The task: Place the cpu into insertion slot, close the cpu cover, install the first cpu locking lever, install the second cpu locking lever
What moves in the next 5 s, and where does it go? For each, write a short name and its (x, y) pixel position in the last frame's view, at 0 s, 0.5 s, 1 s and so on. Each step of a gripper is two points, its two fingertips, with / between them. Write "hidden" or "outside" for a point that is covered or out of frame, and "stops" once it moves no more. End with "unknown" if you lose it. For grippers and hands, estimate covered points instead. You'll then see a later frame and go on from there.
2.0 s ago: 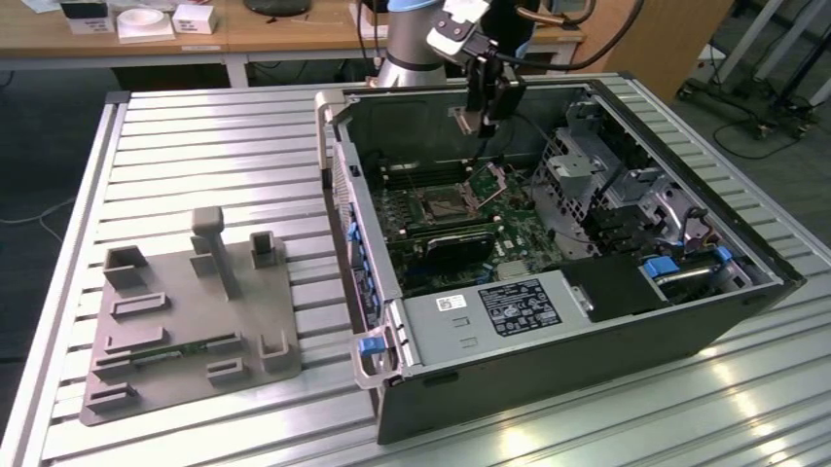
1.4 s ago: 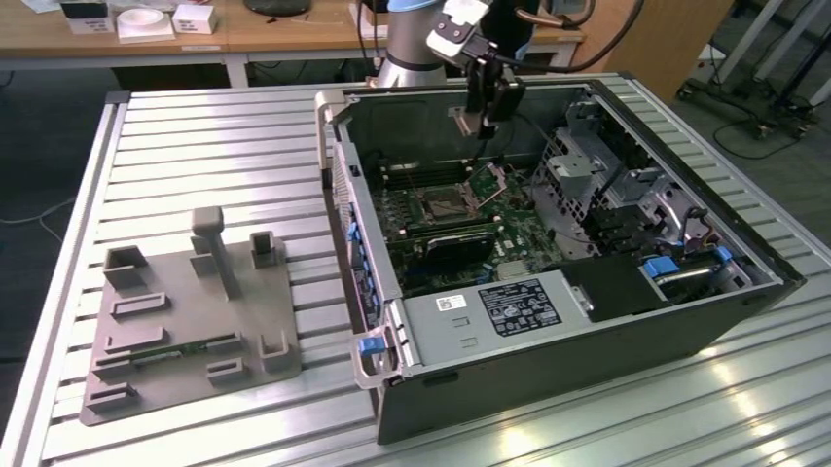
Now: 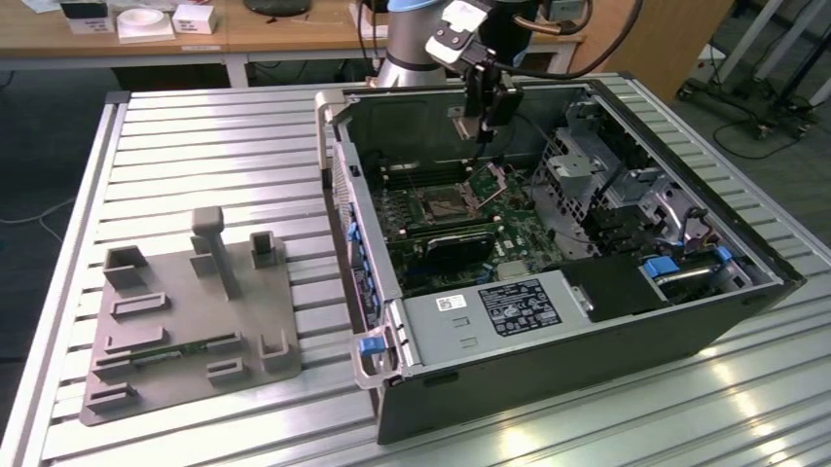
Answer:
cpu chip: (469, 127) (468, 129) (466, 131) (465, 132) (464, 133) (464, 133) (464, 134) (461, 137) (459, 143) (457, 148) (456, 153)
gripper: (484, 147)/(473, 126) (483, 149)/(472, 128) (481, 151)/(471, 130) (479, 152)/(469, 131) (479, 152)/(469, 131) (479, 152)/(468, 131) (478, 154)/(467, 133) (475, 157)/(464, 137) (473, 162)/(462, 141) (472, 166)/(460, 146) (470, 171)/(459, 151)

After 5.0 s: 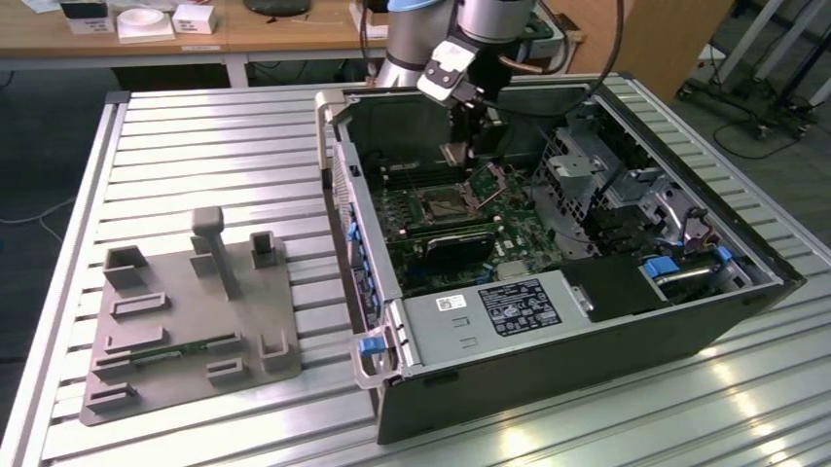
cpu chip: (456, 153) (453, 156) (451, 160) (450, 165) (449, 170) (448, 173) (447, 174) stops
gripper: (470, 171)/(459, 151) (467, 174)/(456, 154) (464, 178)/(453, 158) (462, 183)/(451, 162) (460, 187)/(450, 167) (459, 191)/(449, 171) (459, 192)/(449, 172) (459, 192)/(449, 172) (459, 194)/(449, 173) stops

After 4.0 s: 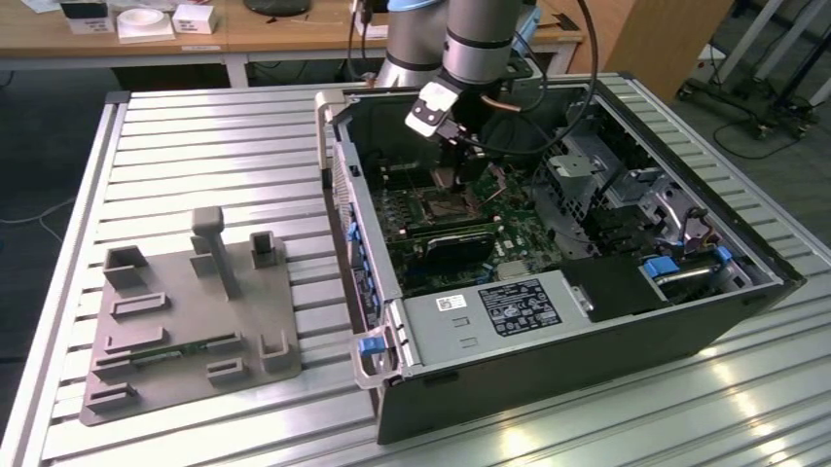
cpu chip: (447, 176) (446, 178) (446, 180) (446, 182) (445, 184) (445, 187) (445, 187) (445, 189) (445, 192) stops
gripper: (459, 194)/(449, 173) (458, 196)/(448, 176) (457, 200)/(447, 179) (457, 200)/(447, 180) (457, 200)/(447, 180) (456, 202)/(447, 182) (456, 202)/(447, 182) (456, 204)/(447, 184) (455, 207)/(446, 187) stops

